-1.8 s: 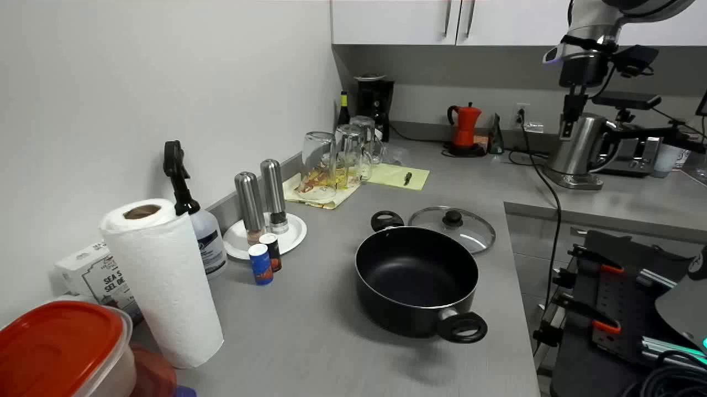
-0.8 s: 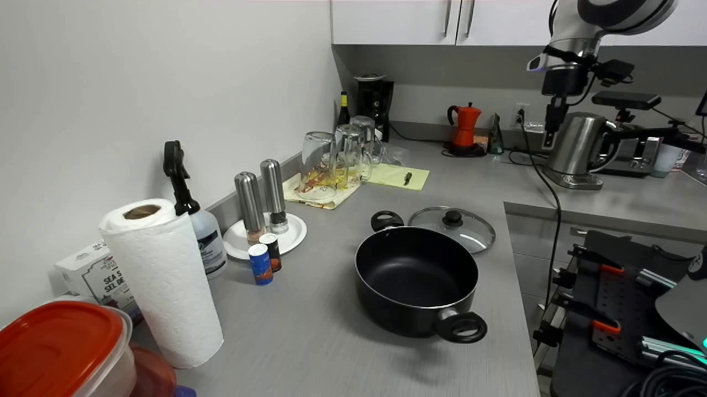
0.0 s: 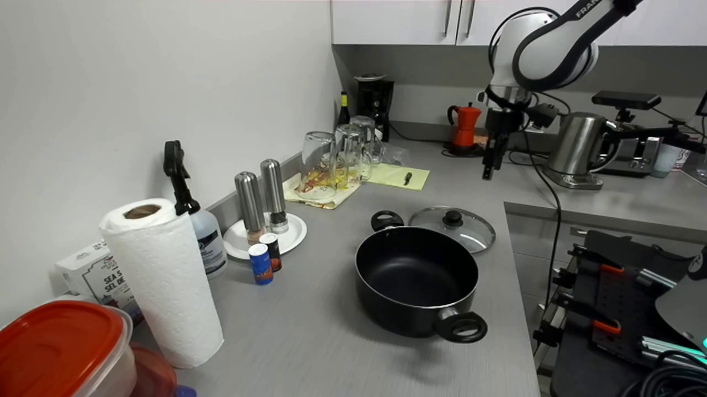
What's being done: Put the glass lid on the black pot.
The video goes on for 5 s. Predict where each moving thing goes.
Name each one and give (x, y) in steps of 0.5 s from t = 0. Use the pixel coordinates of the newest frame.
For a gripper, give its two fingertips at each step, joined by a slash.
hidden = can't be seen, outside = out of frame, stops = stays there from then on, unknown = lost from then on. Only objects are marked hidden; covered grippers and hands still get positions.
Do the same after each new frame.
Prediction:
glass lid with black knob: (452, 230) (452, 230) (452, 230) (452, 230) (452, 230) (453, 227) (453, 215) (456, 196) (453, 183) (446, 190) (437, 206)
gripper: (496, 169)/(487, 179) (476, 181)/(463, 193) (465, 194)/(452, 206) (460, 205)/(446, 217) (458, 210)/(446, 221) (454, 214)/(447, 220) (453, 206)/(446, 212) (457, 180)/(451, 187) (455, 164)/(451, 172) (441, 164)/(439, 174) (430, 178)/(431, 190)

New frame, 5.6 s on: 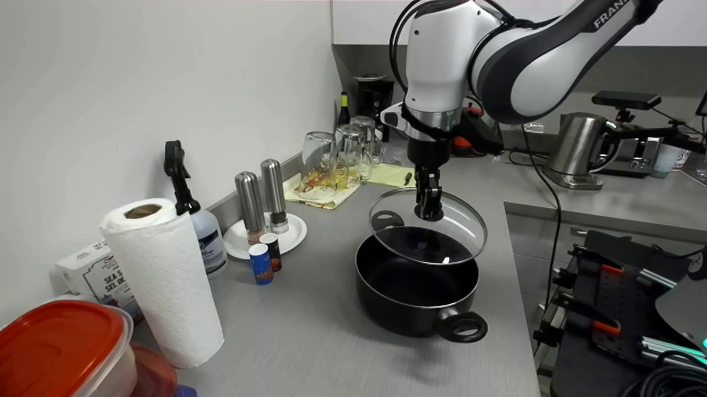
glass lid with black knob: (428, 226) (418, 244) (414, 253) (416, 257) (417, 260) (418, 262) (419, 265) stops
gripper: (420, 202)/(424, 216) (408, 220)/(413, 235) (404, 228)/(409, 243) (404, 230)/(410, 246) (406, 234)/(412, 250) (407, 235)/(413, 251) (409, 238)/(415, 253) (410, 241)/(416, 255) (410, 240)/(417, 256) (412, 236)/(424, 264) (410, 229)/(421, 257)

